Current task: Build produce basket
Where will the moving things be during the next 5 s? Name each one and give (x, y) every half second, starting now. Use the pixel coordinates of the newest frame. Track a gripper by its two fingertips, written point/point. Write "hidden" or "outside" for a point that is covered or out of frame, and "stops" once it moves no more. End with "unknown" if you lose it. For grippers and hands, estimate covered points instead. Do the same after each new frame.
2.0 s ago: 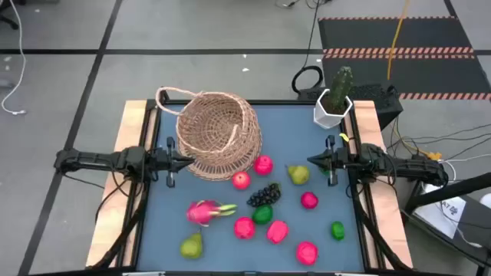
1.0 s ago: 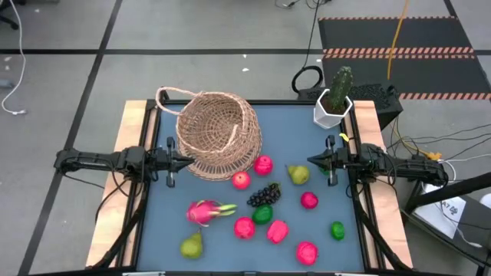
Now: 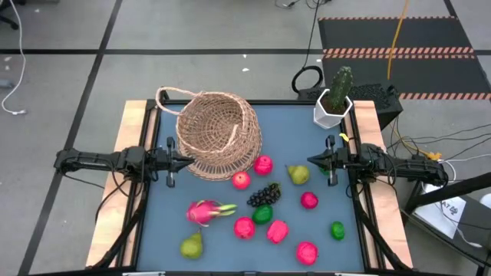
robot's left gripper: (195, 161)/(195, 162) (195, 161)/(195, 162) (195, 161)/(195, 162) (195, 161)/(195, 162) (195, 161)/(195, 162) (195, 161)/(195, 162) (195, 161)/(195, 162) (195, 161)/(195, 162) (194, 160)/(194, 161) (182, 150)/(182, 152) (179, 137)/(179, 139)
robot's right gripper: (306, 161)/(306, 161) (306, 161)/(306, 161) (306, 161)/(306, 161) (306, 161)/(306, 161) (306, 161)/(306, 161) (308, 158)/(308, 158) (316, 146)/(316, 146) (320, 138)/(320, 138) (316, 134)/(316, 134) (312, 135)/(312, 135) (312, 135)/(312, 135)

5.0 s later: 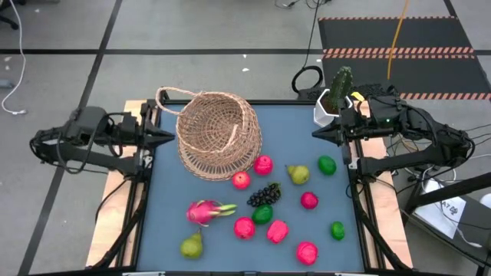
robot's left gripper: (179, 137)/(179, 139) (191, 135)/(191, 138) (215, 162)/(215, 164) (219, 163)/(219, 165) (219, 163)/(219, 165) (226, 166)/(225, 168) stops
robot's right gripper: (312, 135)/(312, 135) (306, 137)/(306, 137) (299, 156)/(299, 156) (302, 180)/(303, 175) (308, 202)/(309, 193) (308, 208)/(307, 191) (311, 210)/(307, 192) (313, 210)/(309, 192) (314, 209)/(310, 191) (312, 209)/(308, 193) (307, 212)/(306, 196)

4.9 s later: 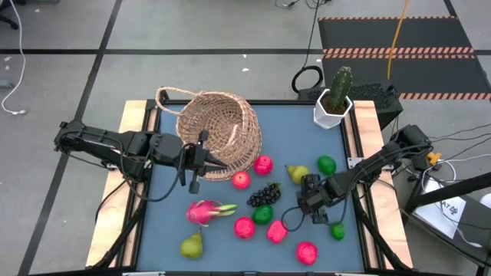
dark red plum: hidden (294, 201) (288, 188) (284, 176) (282, 172) stops
robot's left gripper: (227, 166)/(227, 168) (227, 166)/(227, 168) (227, 168)/(227, 170) (227, 169)/(226, 171) (227, 167)/(227, 168) (227, 166)/(227, 168) (227, 166)/(227, 168) (227, 166)/(227, 168) (227, 166)/(227, 168) (232, 170)/(231, 173) (253, 174)/(249, 187)
robot's right gripper: (309, 211)/(307, 195) (292, 210)/(292, 194) (284, 199)/(285, 182) (281, 181)/(283, 164) (279, 176)/(279, 162) (279, 173)/(276, 165) (280, 173)/(276, 165) (279, 174)/(276, 164) (278, 177)/(277, 162) (276, 179)/(280, 160) (273, 177)/(279, 158)

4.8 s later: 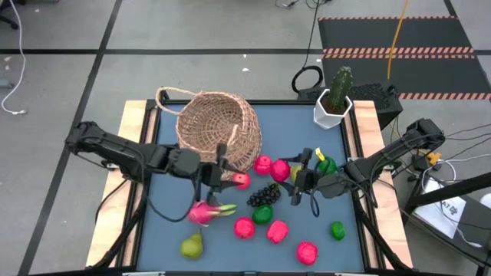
dark red plum: (280, 170) (278, 170) (277, 170) (275, 168) (273, 166) (272, 167) (270, 168) (269, 169) (268, 170) (265, 169) (251, 157)
robot's left gripper: (245, 174)/(243, 184) (257, 176)/(252, 189) (257, 171)/(252, 185) (260, 170)/(253, 187) (267, 166)/(262, 182) (272, 165)/(267, 180) (274, 163)/(269, 178) (274, 163)/(269, 177) (273, 166)/(269, 177) (270, 165)/(268, 176) (258, 152)/(260, 166)
robot's right gripper: (274, 178)/(279, 159) (272, 174)/(279, 156) (271, 173)/(278, 156) (267, 182)/(268, 166) (268, 175)/(268, 162) (268, 175)/(268, 162) (264, 177)/(264, 164) (264, 179)/(263, 166) (264, 179)/(263, 165) (270, 181)/(268, 164) (285, 184)/(278, 164)

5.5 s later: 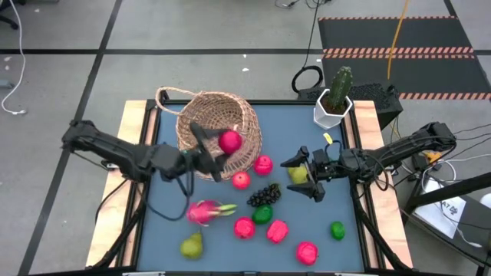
dark red plum: (230, 141) (202, 103) (205, 110) (208, 115) (209, 117) (205, 121) (198, 130) (200, 131) stops
robot's left gripper: (230, 129)/(237, 147) (200, 92)/(212, 110) (202, 100)/(213, 115) (205, 109)/(215, 123) (206, 114)/(215, 126) (201, 113)/(212, 124) (198, 111)/(211, 124) (204, 109)/(216, 125) (206, 114)/(216, 133) (210, 120)/(219, 140) (210, 121)/(219, 141)
robot's right gripper: (286, 186)/(280, 166) (286, 187)/(280, 166) (285, 187)/(280, 167) (285, 187)/(280, 167) (285, 188)/(280, 167) (285, 188)/(280, 167) (285, 188)/(280, 167) (283, 185)/(280, 164) (278, 179)/(280, 159) (266, 206)/(266, 184) (250, 229)/(245, 205)

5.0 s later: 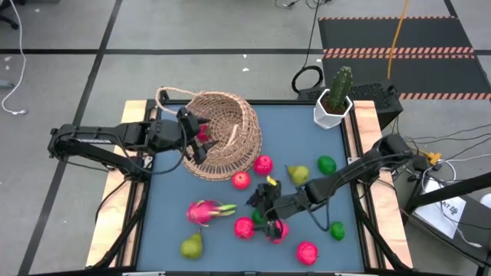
pink-red pomegranate: (244, 228) (244, 228) (244, 228) (244, 228) (245, 231) (244, 233) (242, 233) (240, 234) (240, 233) (245, 234) (245, 238)
robot's left gripper: (210, 121)/(219, 141) (211, 124)/(219, 145) (211, 125)/(219, 145) (211, 125)/(218, 145) (211, 125)/(218, 145) (211, 127)/(220, 147) (221, 143)/(228, 163) (225, 148)/(232, 169) (225, 148)/(232, 169) (225, 148)/(231, 169) (223, 143)/(231, 164)
robot's right gripper: (250, 229)/(245, 205) (246, 242)/(236, 220) (250, 236)/(237, 217) (254, 238)/(241, 220) (255, 245)/(246, 224) (254, 244)/(245, 223) (254, 241)/(244, 221) (247, 250)/(237, 229) (240, 246)/(236, 225) (257, 242)/(243, 225) (255, 240)/(239, 230)

